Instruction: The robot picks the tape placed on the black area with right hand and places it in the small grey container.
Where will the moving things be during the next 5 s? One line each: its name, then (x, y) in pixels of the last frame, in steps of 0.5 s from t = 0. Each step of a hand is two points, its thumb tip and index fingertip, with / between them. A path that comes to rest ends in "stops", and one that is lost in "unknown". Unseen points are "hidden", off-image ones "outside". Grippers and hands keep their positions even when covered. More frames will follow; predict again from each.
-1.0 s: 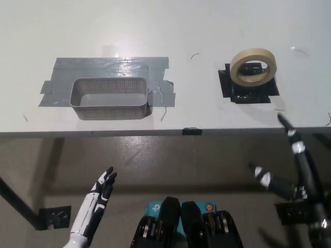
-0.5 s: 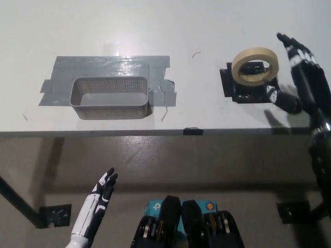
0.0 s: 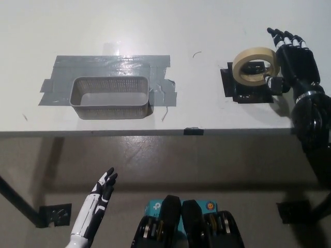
beige masking tape roll: (255, 67) (255, 67) (255, 67) (255, 67) (257, 73) (253, 41) (189, 28) (122, 60) (108, 77) (113, 74) (117, 67)
left robot hand: (111, 187)/(113, 168) (112, 187)/(113, 168) (112, 187)/(113, 168) (112, 186)/(114, 167) (113, 185)/(114, 166) (114, 182)/(116, 163) (116, 181)/(118, 161) (121, 180)/(124, 160) (131, 183)/(134, 162) (138, 187)/(139, 164) (145, 187)/(146, 163)
right robot hand: (265, 76)/(268, 29) (264, 75)/(266, 24) (259, 75)/(261, 23) (262, 75)/(263, 25) (259, 68)/(256, 46) (252, 32)/(250, 17) (186, 18)/(190, 7) (115, 51)/(109, 38) (102, 68)/(94, 54) (107, 65)/(98, 39) (113, 56)/(113, 1)

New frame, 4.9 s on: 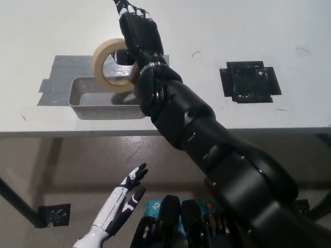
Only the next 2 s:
beige masking tape roll: (117, 66) (119, 73) (119, 88) stops
left robot hand: (144, 188)/(145, 164) (148, 183)/(149, 158) (151, 181)/(152, 156) (152, 179)/(153, 153) (148, 179)/(149, 153)
right robot hand: (112, 54)/(112, 0) (117, 64)/(117, 6) (128, 82)/(124, 34) (131, 96)/(127, 52) (152, 63)/(152, 3)

